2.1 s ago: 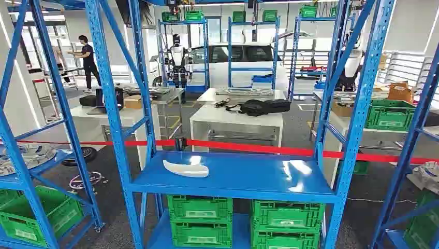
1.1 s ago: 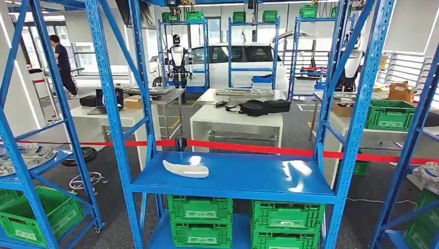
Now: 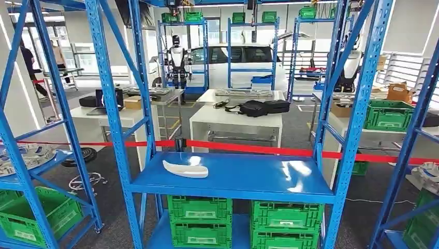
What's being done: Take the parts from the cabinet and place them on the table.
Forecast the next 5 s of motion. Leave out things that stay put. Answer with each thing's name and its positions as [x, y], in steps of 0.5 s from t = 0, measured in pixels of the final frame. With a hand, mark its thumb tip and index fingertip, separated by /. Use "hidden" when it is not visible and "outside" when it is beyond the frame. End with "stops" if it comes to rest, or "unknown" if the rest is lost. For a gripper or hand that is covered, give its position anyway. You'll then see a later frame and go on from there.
white curved plastic part: [186, 169] [186, 169] [186, 169] [184, 169] [178, 168] [173, 174] [174, 187] [164, 199] [171, 206] [163, 216] [171, 224]
left robot hand: outside [123, 220]/[118, 195] [136, 190]/[125, 161] [148, 189]/[134, 155] [156, 194]/[144, 160] [156, 198]/[146, 164] [152, 203]/[140, 168] [151, 204]/[138, 172] [150, 203]/[138, 172] [150, 206]/[141, 176] [149, 211]/[143, 177]

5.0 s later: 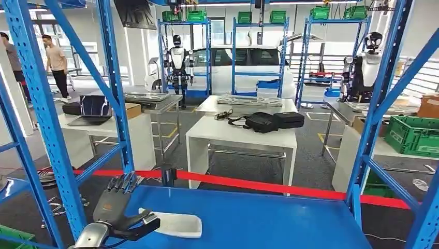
white curved plastic part: [171, 224] [159, 239] [167, 240] [165, 241] [165, 241] [165, 241] [165, 241] [165, 241] [165, 241] [165, 241] [171, 235]
left robot hand: [149, 211]/[143, 177] [153, 213]/[142, 180] [156, 230]/[152, 197] [154, 241]/[154, 202] [159, 244]/[159, 213] [164, 246]/[164, 223] [169, 248]/[169, 234] [171, 248]/[174, 238] [177, 248]/[180, 234] [181, 248]/[185, 233] [177, 248]/[178, 248]

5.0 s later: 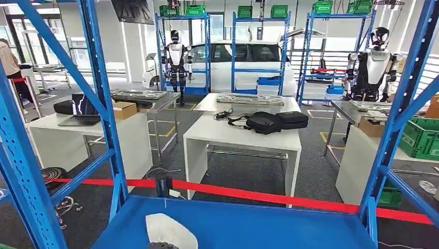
white curved plastic part: [171, 235] [178, 234] [185, 234] [187, 235] [187, 235] [186, 235] stops
left robot hand: [177, 248]/[178, 248] [179, 248]/[179, 245] [182, 248]/[181, 239] [185, 248]/[183, 221] [171, 236]/[165, 201] [137, 204]/[119, 163] [112, 225]/[93, 188] [115, 238]/[113, 202] [128, 246]/[140, 210] [148, 248]/[154, 223] [161, 248]/[165, 231]

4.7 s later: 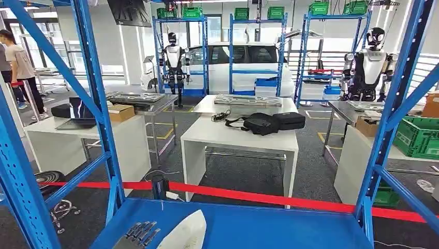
white curved plastic part: [184, 235] [182, 235] [181, 236] [180, 238] [179, 241] stops
left robot hand: [154, 248]/[159, 230] [165, 248]/[169, 232] [177, 248]/[184, 238] [181, 248]/[188, 239] [179, 248]/[184, 245] [181, 248]/[187, 241] [184, 248]/[189, 237] [181, 248]/[186, 238] [181, 248]/[186, 237] outside outside

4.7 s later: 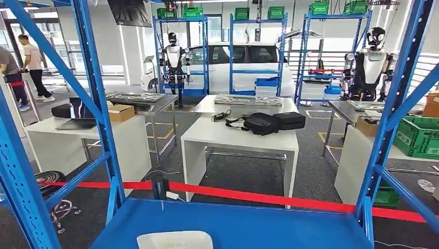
white curved plastic part: [175, 243] [177, 241] [179, 240] [180, 239] [180, 239] [180, 239] [180, 239] [173, 244] [173, 248] [169, 244] [175, 221]
left robot hand: outside outside outside [192, 248]/[199, 236] [196, 248]/[204, 247] [196, 248]/[204, 248] outside outside outside [199, 248]/[196, 246] [207, 233]/[208, 227]

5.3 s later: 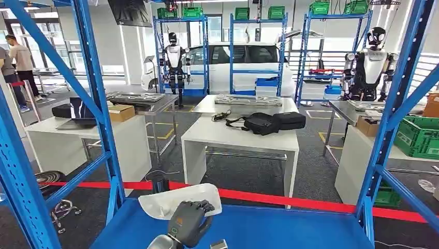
white curved plastic part: [180, 202] [182, 180] [182, 172] [185, 172] [188, 172] [190, 173] [192, 175] [194, 175] [195, 175] [196, 175] [188, 174]
left robot hand: [210, 217]/[213, 208] [209, 190]/[211, 182] [210, 182]/[212, 173] [213, 182]/[215, 173] [215, 182]/[218, 173] [218, 182]/[220, 174] [220, 184]/[222, 175] [221, 184]/[223, 176] [223, 185]/[224, 176] [224, 185]/[225, 177] [215, 183]/[217, 176]

